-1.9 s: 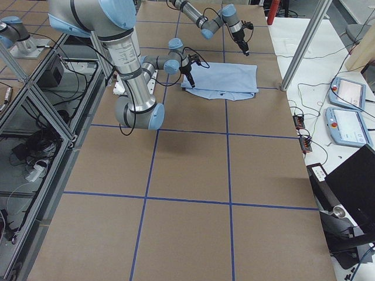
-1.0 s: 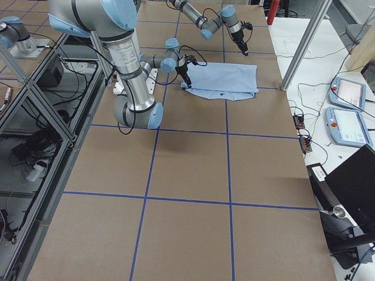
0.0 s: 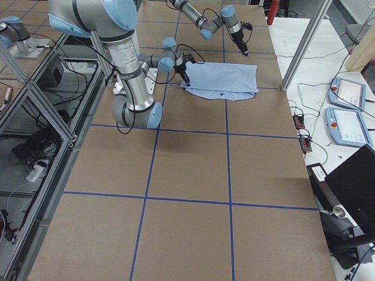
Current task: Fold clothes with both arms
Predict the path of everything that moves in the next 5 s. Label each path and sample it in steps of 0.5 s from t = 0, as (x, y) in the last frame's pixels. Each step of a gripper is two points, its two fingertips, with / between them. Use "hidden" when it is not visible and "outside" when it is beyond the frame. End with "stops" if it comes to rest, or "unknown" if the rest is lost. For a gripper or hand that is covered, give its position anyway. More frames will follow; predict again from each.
robot's right gripper: (187, 83)/(189, 86) (189, 86)/(189, 86) (187, 90)/(187, 90) (185, 95)/(187, 97) (184, 96)/(187, 100) (198, 89)/(200, 93) (203, 87)/(205, 91) (202, 89)/(204, 91) (202, 90)/(202, 90) (202, 93)/(202, 93) (201, 94)/(201, 95)

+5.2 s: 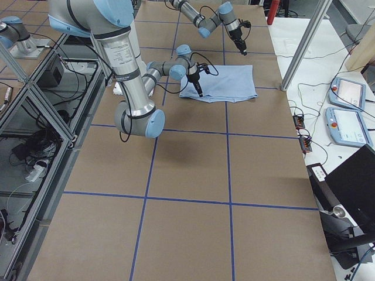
robot's right gripper: (200, 94)/(201, 96) (200, 89)/(200, 95) (198, 88)/(193, 94) (197, 88)/(190, 95) (197, 89)/(189, 95) (195, 90)/(187, 97) (195, 91)/(187, 97) (193, 92)/(188, 97) (191, 91)/(187, 96) (188, 92)/(188, 93) (190, 90)/(190, 90)

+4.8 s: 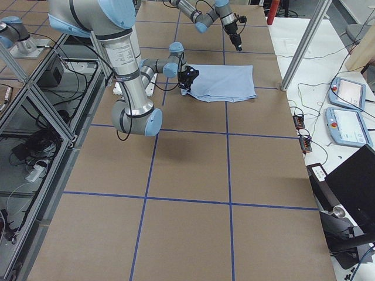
light blue garment: (218, 83) (217, 83) (216, 84) (215, 84) (214, 84) (214, 84) (214, 84) (214, 84) (211, 84) stops
robot's left gripper: (238, 51)/(241, 51) (235, 51)/(238, 51) (206, 58)/(210, 57) (187, 64)/(191, 64) (182, 64)/(186, 65) (178, 66)/(182, 68) (178, 67)/(181, 69) (179, 68)/(179, 68) (174, 63)/(174, 63) (171, 58)/(171, 58) (191, 52)/(191, 52)
robot's right gripper: (190, 91)/(189, 92) (189, 89)/(189, 89) (186, 90)/(186, 90) (184, 91)/(184, 91) (184, 91)/(184, 91) (184, 91)/(184, 91) (184, 91)/(184, 91) (184, 91)/(184, 91) (176, 89)/(176, 89) (175, 83)/(175, 83) (197, 79)/(197, 79)

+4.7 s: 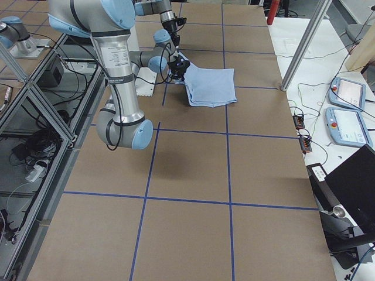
light blue garment: (206, 84) (211, 83) (215, 83) (219, 85) stops
robot's left gripper: (177, 55)/(177, 55) (198, 52)/(198, 52) (210, 55)/(210, 55) (225, 61)/(225, 61) (245, 59)/(248, 61) (239, 53)/(242, 55) (241, 31)/(240, 36) outside/(242, 2) outside outside outside
robot's right gripper: (183, 81)/(183, 81) (205, 80)/(205, 80) (221, 85)/(221, 85) (228, 90)/(227, 90) (248, 91)/(243, 98) (251, 93)/(245, 105) (256, 128)/(256, 142) (256, 163)/(258, 181) (244, 186)/(244, 206) (231, 193)/(232, 213) (221, 181)/(223, 200)

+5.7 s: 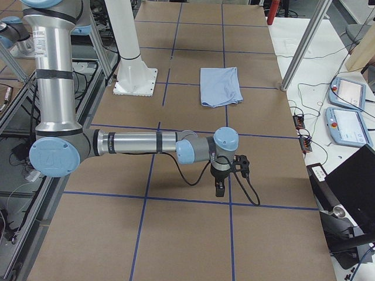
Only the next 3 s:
robot's right gripper: (216, 176)/(218, 195) (215, 162)/(216, 180) (212, 158)/(211, 177) stops

